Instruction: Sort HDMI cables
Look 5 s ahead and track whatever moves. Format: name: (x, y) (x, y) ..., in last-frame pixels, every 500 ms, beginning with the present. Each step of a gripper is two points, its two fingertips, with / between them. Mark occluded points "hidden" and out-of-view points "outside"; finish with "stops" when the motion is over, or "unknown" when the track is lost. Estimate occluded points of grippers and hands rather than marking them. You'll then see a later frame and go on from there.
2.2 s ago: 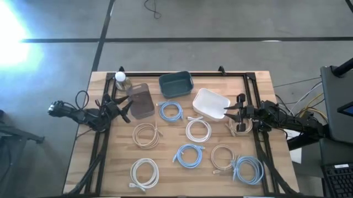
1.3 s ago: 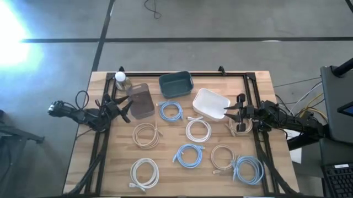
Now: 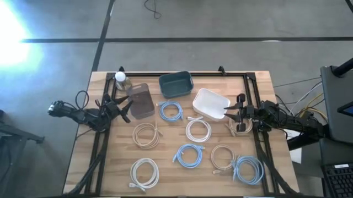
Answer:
robot's left gripper: (129, 97)/(133, 102) (129, 97)/(133, 102) (129, 97)/(133, 102) (129, 97)/(133, 102) (129, 97)/(133, 102) (129, 97)/(133, 102) (131, 100)/(134, 103) (131, 99)/(134, 103) (132, 100)/(135, 105) (146, 103)/(148, 109) (162, 112)/(164, 118)
robot's right gripper: (224, 114)/(224, 109) (224, 114)/(224, 109) (224, 114)/(224, 109) (224, 114)/(224, 109) (224, 114)/(224, 109) (224, 114)/(224, 109) (224, 114)/(224, 109) (226, 111)/(226, 106) (228, 106)/(227, 101) (205, 109)/(205, 103) (192, 117)/(193, 112)

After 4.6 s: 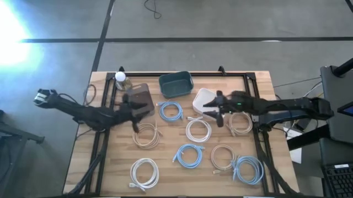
small light blue coiled cable: (171, 111) (171, 111) (171, 111) (172, 111) (176, 107) (176, 95) (177, 82) (177, 76) (176, 82) (176, 85) (176, 85)
robot's left gripper: (149, 106)/(152, 111) (164, 111)/(166, 117) (154, 108)/(157, 114) stops
robot's right gripper: (202, 113)/(203, 107) (187, 117)/(188, 112) (173, 121)/(173, 115) (173, 120)/(173, 117) (176, 120)/(176, 119) (176, 89)/(177, 88) (170, 84)/(171, 84) (169, 81)/(171, 78) (169, 90)/(172, 85) (186, 120)/(187, 114) (189, 144)/(189, 139)

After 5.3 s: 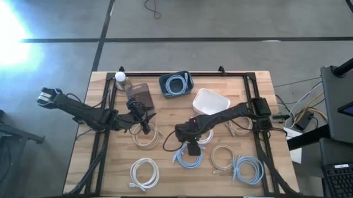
small light blue coiled cable: (189, 156) (189, 155) (189, 155) (184, 148) (176, 103) (176, 87) stops
robot's left gripper: (153, 107)/(156, 112) (153, 107)/(156, 112) (153, 107)/(156, 112) (153, 107)/(156, 112) (153, 107)/(156, 112) (153, 107)/(156, 113) (152, 107)/(155, 113) (152, 107)/(155, 113) (152, 107)/(155, 113) (152, 105)/(155, 110) (149, 94)/(154, 99)
robot's right gripper: (189, 148)/(188, 143) (191, 148)/(190, 143) (188, 147)/(188, 145) (182, 141)/(181, 140) (184, 94)/(184, 93) (183, 80)/(183, 78) (181, 78)/(182, 76) (180, 80)/(181, 76) (180, 82)/(182, 77) (195, 104)/(198, 100) (211, 134)/(214, 130)

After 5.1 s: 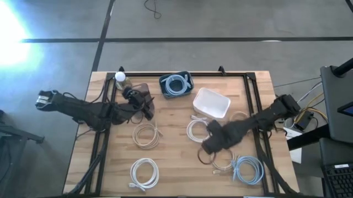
large light blue coiled cable: (248, 169) (248, 169) (248, 169) (249, 168) (249, 165) (248, 165) (242, 164) (233, 160) (229, 158) stops
beige coiled cable: (223, 158) (223, 158) (223, 158) (222, 157) (222, 156) (216, 153) stops
robot's left gripper: (149, 92)/(153, 96) (146, 81)/(151, 85) (148, 82)/(153, 86) (148, 82)/(153, 86) (148, 81)/(153, 85) (148, 81)/(153, 85) (149, 82)/(153, 86) (154, 86)/(158, 91) stops
robot's right gripper: (214, 140)/(217, 137) (231, 165)/(235, 164) (234, 170)/(238, 169) (235, 173)/(239, 172) (236, 170)/(239, 169) (235, 172)/(236, 172) (233, 165)/(233, 165) (223, 151)/(223, 151) (222, 148)/(222, 148) (229, 149)/(231, 147) (229, 149)/(233, 146)

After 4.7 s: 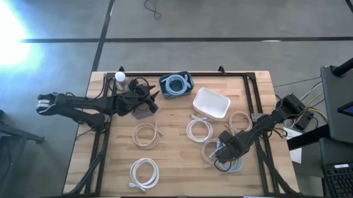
large light blue coiled cable: (229, 157) (229, 156) (230, 156) (222, 158) (206, 145) (196, 116) (186, 91) (178, 86) (175, 86) (174, 84) (174, 83)
beige coiled cable: (213, 152) (213, 152) (215, 150) (210, 150) (191, 147) (186, 147) stops
white coiled cable: (200, 130) (200, 130) (200, 130) (197, 129) (189, 123) (186, 122) stops
robot's right gripper: (229, 149)/(232, 146) (227, 151)/(232, 146) (229, 149)/(232, 146) (226, 150)/(227, 150) (211, 138)/(212, 137) (205, 107)/(205, 107) (193, 84)/(194, 84) (187, 81)/(187, 81) (183, 82)/(184, 81) (186, 76)/(189, 75) (183, 78)/(186, 76)

